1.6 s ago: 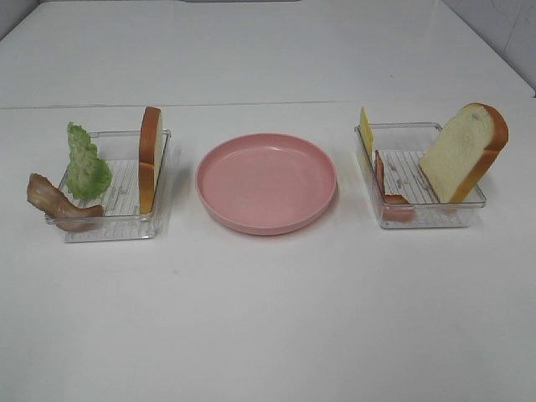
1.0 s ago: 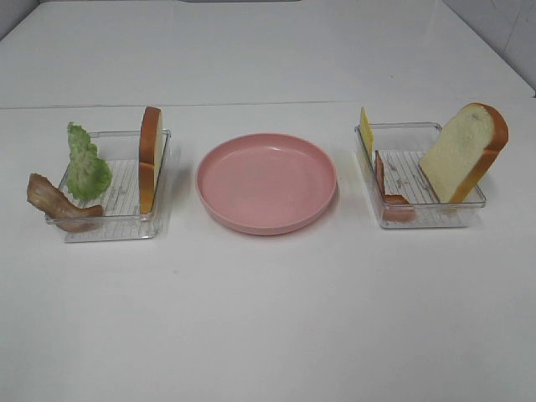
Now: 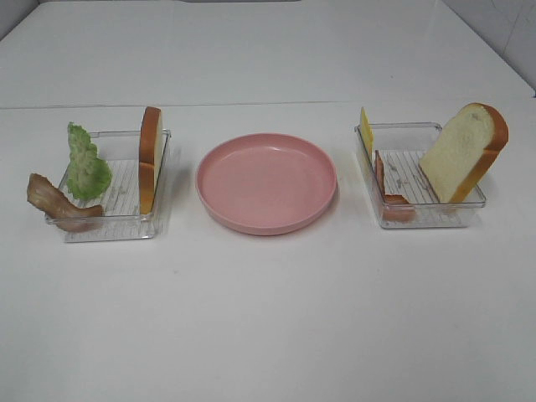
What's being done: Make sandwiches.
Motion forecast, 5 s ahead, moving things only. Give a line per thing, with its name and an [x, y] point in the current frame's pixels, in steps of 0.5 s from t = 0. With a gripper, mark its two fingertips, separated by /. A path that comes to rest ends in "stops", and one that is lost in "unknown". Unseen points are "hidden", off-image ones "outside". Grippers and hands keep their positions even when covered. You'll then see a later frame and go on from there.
slice of white bread: [151, 160] [151, 160] [151, 160] [151, 160] [151, 160] [151, 160] [151, 160] [151, 160] [150, 158] [162, 120] [201, 55]
left gripper: outside outside outside outside [16, 74]/[42, 78] [77, 100]/[125, 107] [124, 122]/[183, 131] [132, 135]/[171, 141] [138, 139]/[161, 144] [147, 90]/[169, 98] [174, 24]/[198, 29]

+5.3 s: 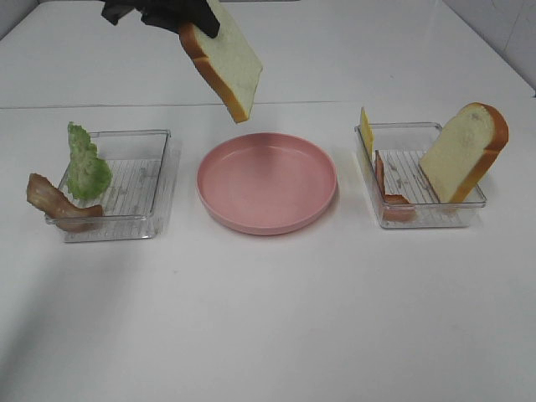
slice of white bread: [222, 60] [256, 116] [272, 153] [282, 155] [283, 166] [273, 175] [264, 183] stops
left gripper: [189, 35]/[215, 36] [222, 96]/[247, 95] [240, 132]/[264, 131] [250, 134]/[275, 133] [254, 142]/[285, 137] [234, 157]/[278, 155] [205, 141]/[251, 147] [175, 95]/[226, 97] [126, 42]/[184, 38] [60, 52]/[124, 50] [16, 108]/[82, 107]

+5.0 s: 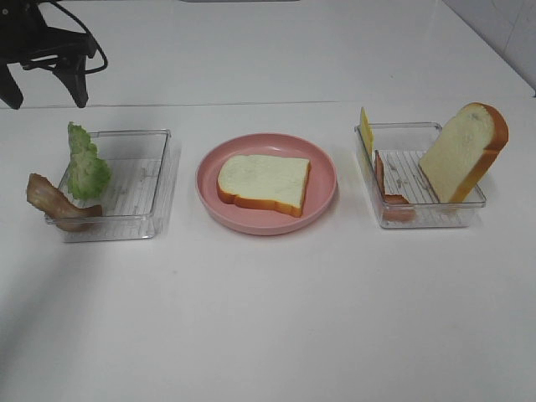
green lettuce leaf: [86, 165] [86, 165] [86, 165] [85, 165] [83, 165] [85, 147] [126, 91] [203, 64] [275, 100] [290, 156] [290, 167]
left gripper: [16, 108]/[82, 107] [27, 141]/[86, 142] [36, 164]/[90, 165] [51, 158]/[80, 159] [62, 154]/[71, 156] [77, 138]/[82, 139] [119, 86]/[125, 85] [196, 59]/[201, 56] [267, 98]/[273, 96] [282, 150]/[288, 148] [274, 160]/[280, 158]

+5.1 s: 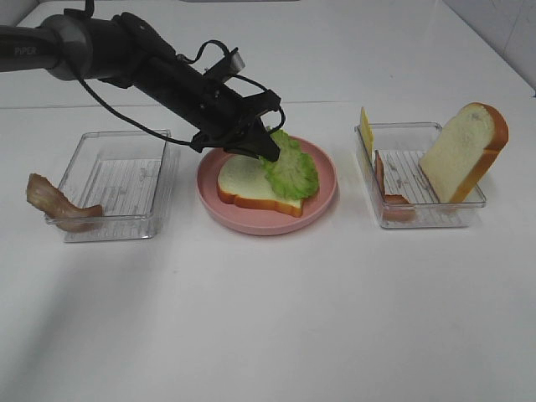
green lettuce leaf: [290, 167] [273, 171] [265, 174] stops
brown bacon strip: [60, 206] [60, 206] [60, 206] [60, 206] [60, 206] [60, 206] [60, 206] [60, 206] [62, 207] [63, 208] [69, 191]
left gripper: [272, 160]/[278, 158] [251, 167]/[257, 165] [219, 169]/[262, 158] [165, 135]/[215, 135] [112, 126]/[167, 133] [58, 121]/[117, 132] [0, 162]/[55, 169] [5, 195]/[68, 194] [22, 196]/[64, 196] [39, 197]/[61, 198] [59, 181]/[65, 182]

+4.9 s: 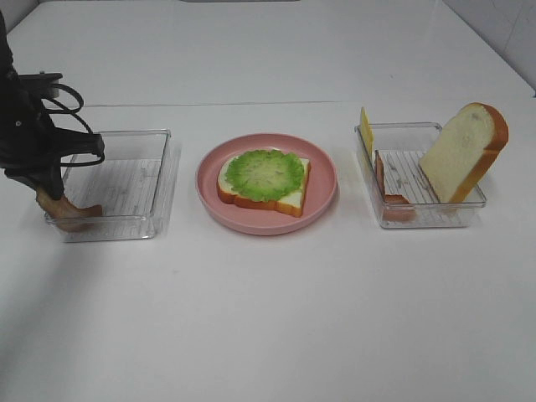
brown bacon strip: [64, 209] [80, 144] [155, 87] [221, 87] [269, 125] [287, 148] [270, 153] [264, 161] [260, 171] stops
left gripper: [52, 198]/[59, 199] [78, 134]/[84, 134] [149, 76]/[155, 73] [214, 76]/[220, 73] [267, 116]/[273, 112] [284, 139]/[290, 135] [258, 144]/[264, 141] [231, 142]/[251, 134] [204, 138]/[240, 126] [108, 87]/[157, 78] [12, 36]/[73, 31]

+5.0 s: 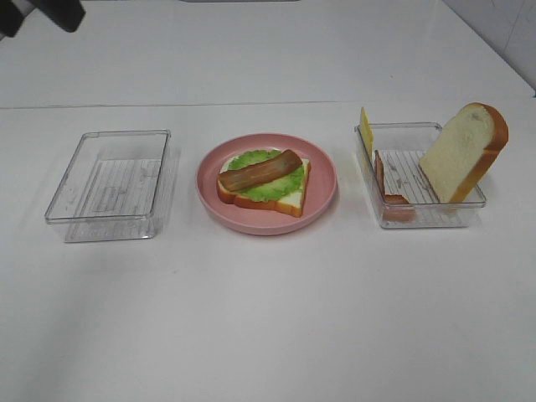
right gripper: outside outside outside outside outside outside [451, 93]/[508, 106] [383, 127]/[435, 133] [364, 153]/[402, 156] [369, 170]/[387, 172] [376, 160]/[382, 161]

